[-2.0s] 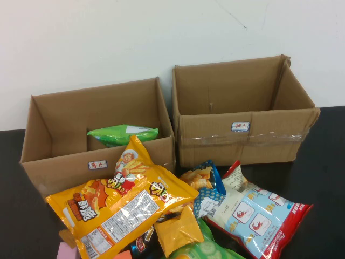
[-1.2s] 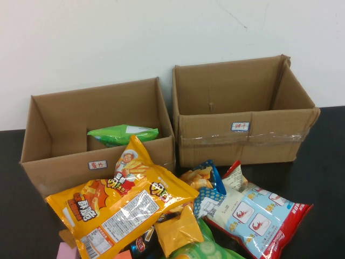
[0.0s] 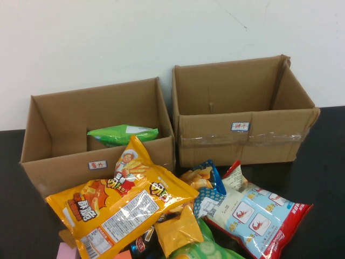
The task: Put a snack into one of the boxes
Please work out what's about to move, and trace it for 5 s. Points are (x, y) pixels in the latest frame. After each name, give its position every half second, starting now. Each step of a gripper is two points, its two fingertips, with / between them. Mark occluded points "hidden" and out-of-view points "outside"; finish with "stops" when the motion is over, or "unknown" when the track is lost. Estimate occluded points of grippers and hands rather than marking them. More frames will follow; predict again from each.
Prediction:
large yellow chip bag: (120, 204) (120, 204) (120, 204) (120, 204) (121, 205) (114, 198) (79, 99) (58, 55) (74, 74) (94, 104) (98, 111)
robot's left gripper: outside outside outside (100, 145)/(130, 168) (129, 142)/(156, 162) (143, 149)/(151, 154) (117, 76)/(128, 81) outside (72, 20)/(80, 21) (66, 40)/(94, 44) outside

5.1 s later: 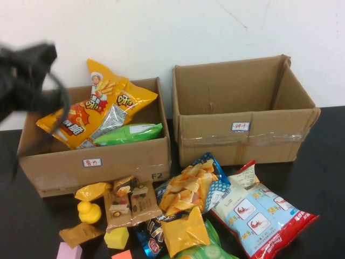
small brown snack packet: (80, 235) hidden hidden (80, 235) hidden (75, 196) (139, 115) (208, 56) (211, 118) hidden hidden
robot's left gripper: (42, 9)/(44, 9) (50, 136)/(50, 136) (54, 215)/(89, 221) (60, 195)/(93, 202) (75, 207)/(97, 212) (75, 184)/(76, 185) (136, 105)/(137, 105) (213, 39)/(218, 40) (187, 38)/(210, 38) (142, 54)/(142, 55) (28, 127)/(29, 127)

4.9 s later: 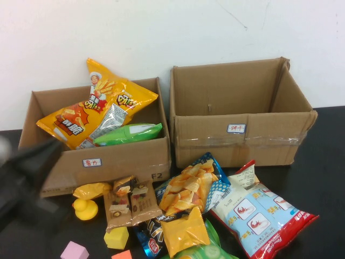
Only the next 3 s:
robot's left gripper: (52, 107)/(53, 108) outside outside outside outside stops

